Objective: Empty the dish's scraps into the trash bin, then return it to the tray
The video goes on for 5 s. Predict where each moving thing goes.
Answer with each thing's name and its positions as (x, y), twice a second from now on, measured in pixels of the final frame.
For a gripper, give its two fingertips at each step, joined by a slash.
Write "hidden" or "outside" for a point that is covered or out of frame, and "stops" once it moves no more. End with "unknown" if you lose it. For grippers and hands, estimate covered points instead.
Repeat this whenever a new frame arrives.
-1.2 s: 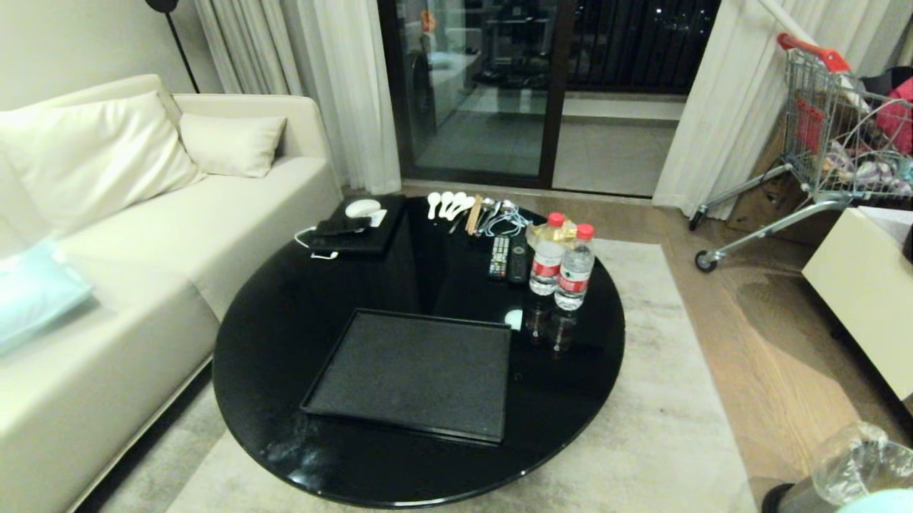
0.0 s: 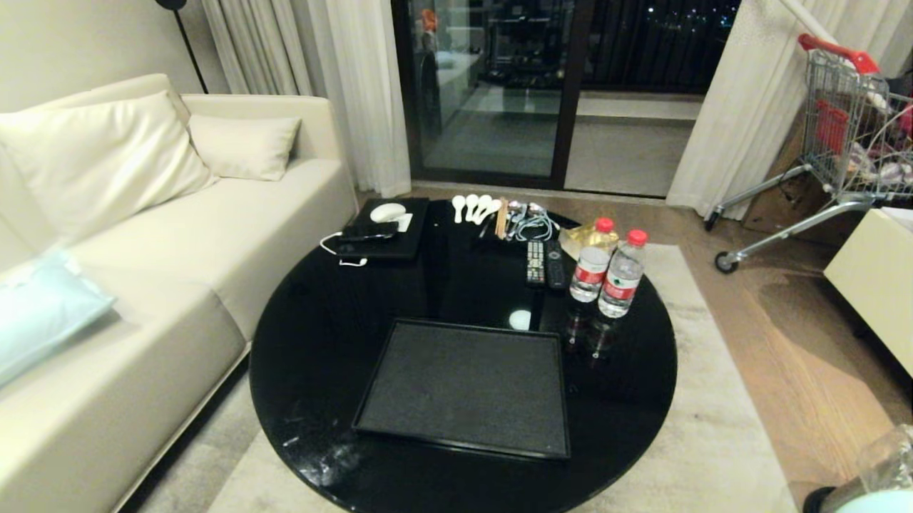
light blue bowl: (880, 506) (880, 506) hidden (832, 456) (709, 417) (584, 385) (527, 383) (502, 397) (497, 409) stops
robot's right gripper: outside outside outside (894, 423)/(897, 420) (703, 393)/(705, 391) (584, 358)/(586, 358) (545, 371)/(547, 371) (526, 393)/(528, 393) (525, 404)/(528, 404) (523, 407)/(525, 407) (507, 404)/(536, 403)

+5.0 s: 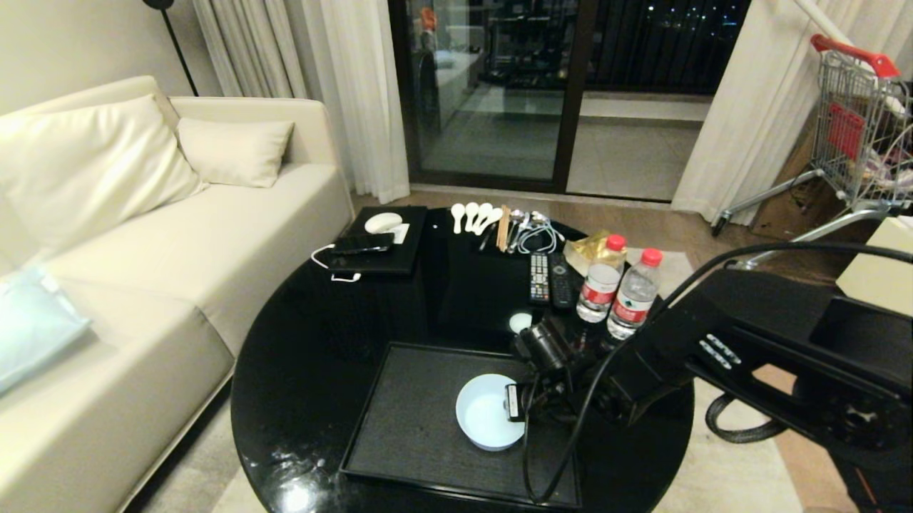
robot's right gripper: (507, 404)/(536, 403) (502, 376)/(549, 375) (528, 343)/(576, 340) (614, 348)/(616, 348) (739, 390)/(741, 390) (858, 467)/(860, 467) outside outside outside outside outside

